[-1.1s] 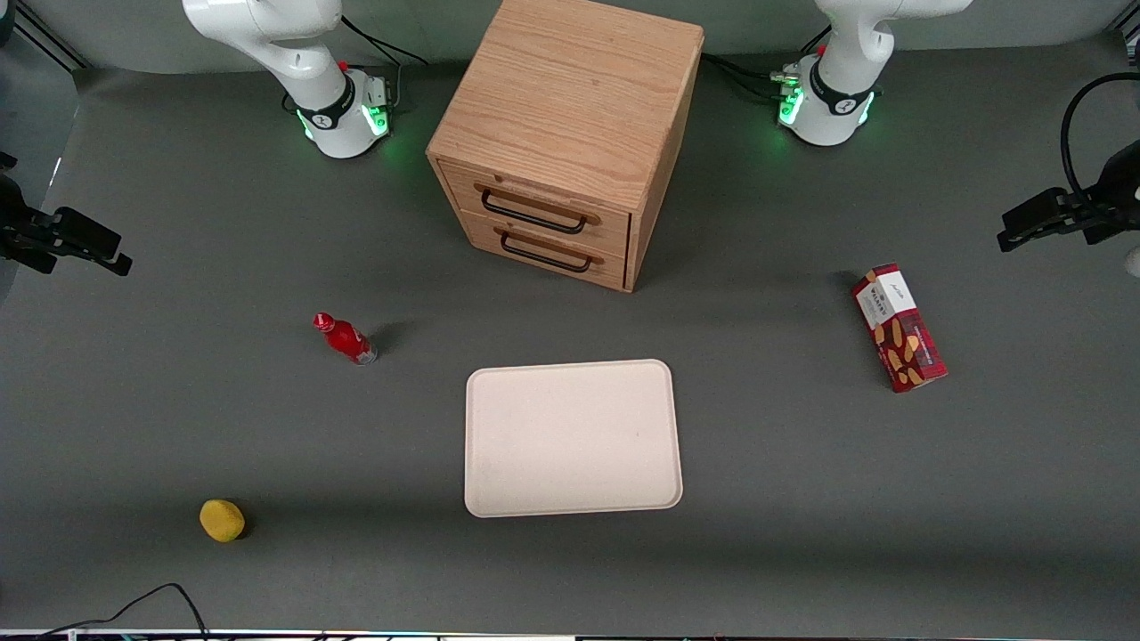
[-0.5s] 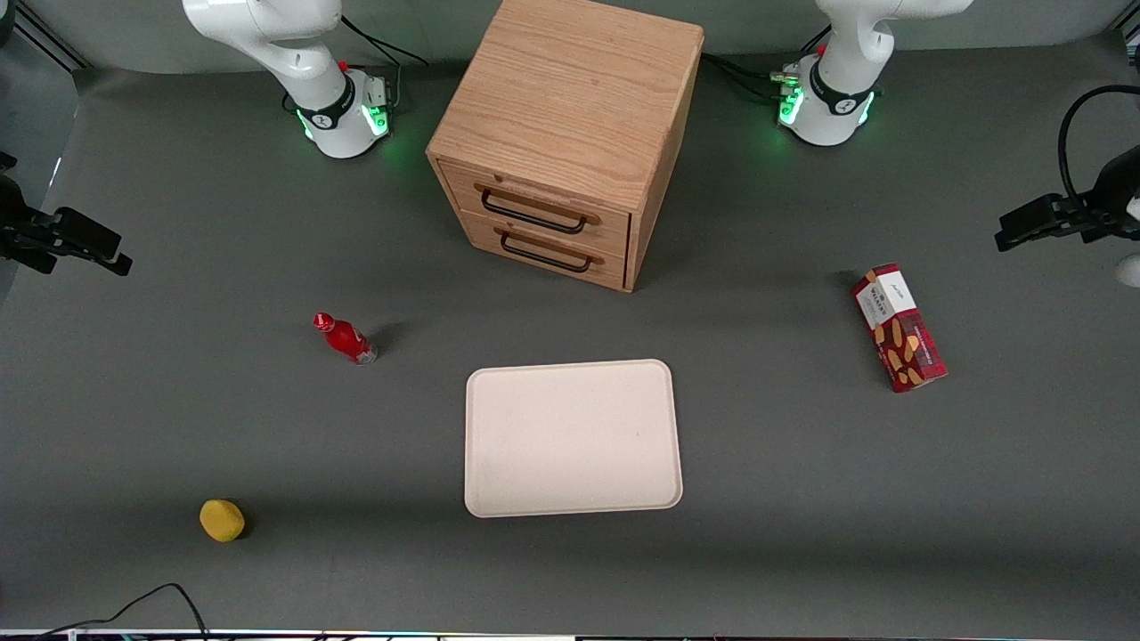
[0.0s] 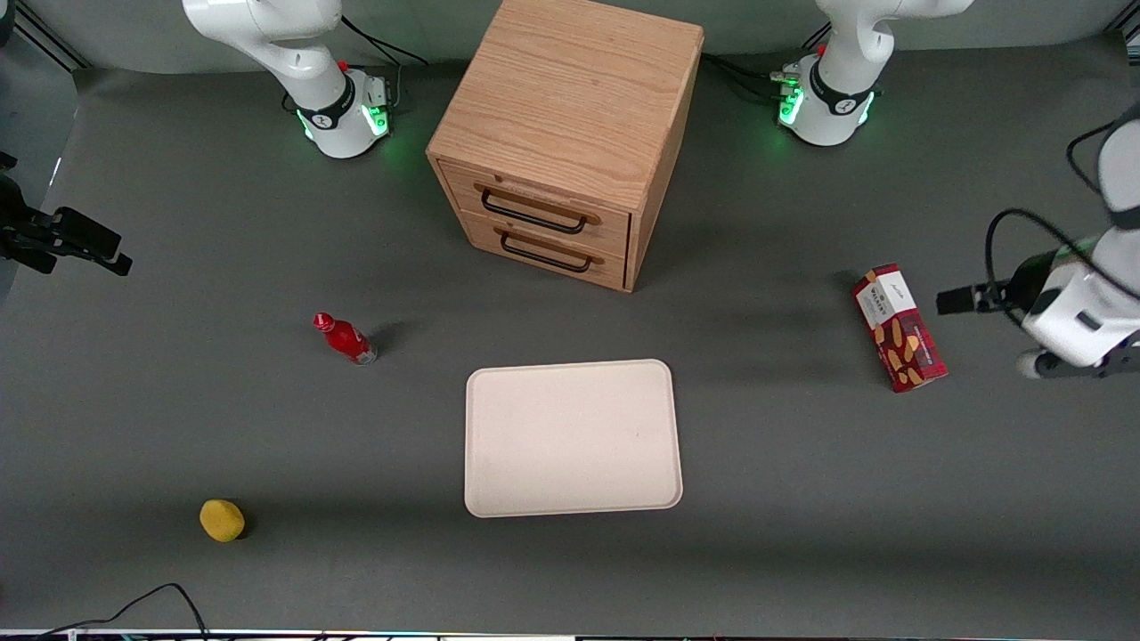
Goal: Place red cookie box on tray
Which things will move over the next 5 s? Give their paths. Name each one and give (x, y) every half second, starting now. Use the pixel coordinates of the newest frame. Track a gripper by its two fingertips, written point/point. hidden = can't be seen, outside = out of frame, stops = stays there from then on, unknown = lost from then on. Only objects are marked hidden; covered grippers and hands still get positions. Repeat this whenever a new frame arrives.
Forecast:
red cookie box: (900, 328) (900, 328) (900, 328) (898, 328) (899, 312) (899, 288) (847, 265) (713, 312) (640, 377) (629, 400) (631, 403)
gripper: (943, 306)/(1010, 299) (912, 347)/(966, 337) (898, 352)/(946, 340) (886, 344)/(929, 332) (896, 339)/(908, 335) (902, 301)/(916, 297) (844, 270)/(862, 265) (712, 330)/(729, 320) (623, 385)/(638, 376) (628, 415)/(644, 409) (627, 414)/(642, 410)

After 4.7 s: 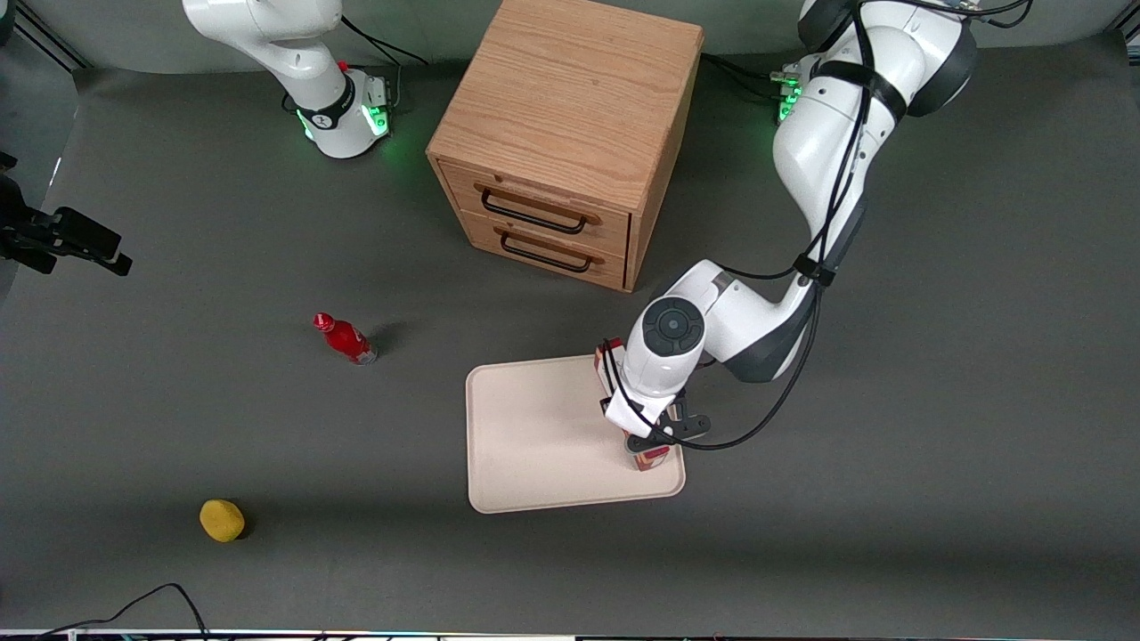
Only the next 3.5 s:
gripper: (628, 415)/(643, 411) (624, 414)/(643, 410) (617, 417)/(649, 410) (626, 411)/(677, 400) (697, 356)/(758, 356) (830, 311)/(896, 314) (933, 283)/(1000, 289) (963, 270)/(1034, 278)

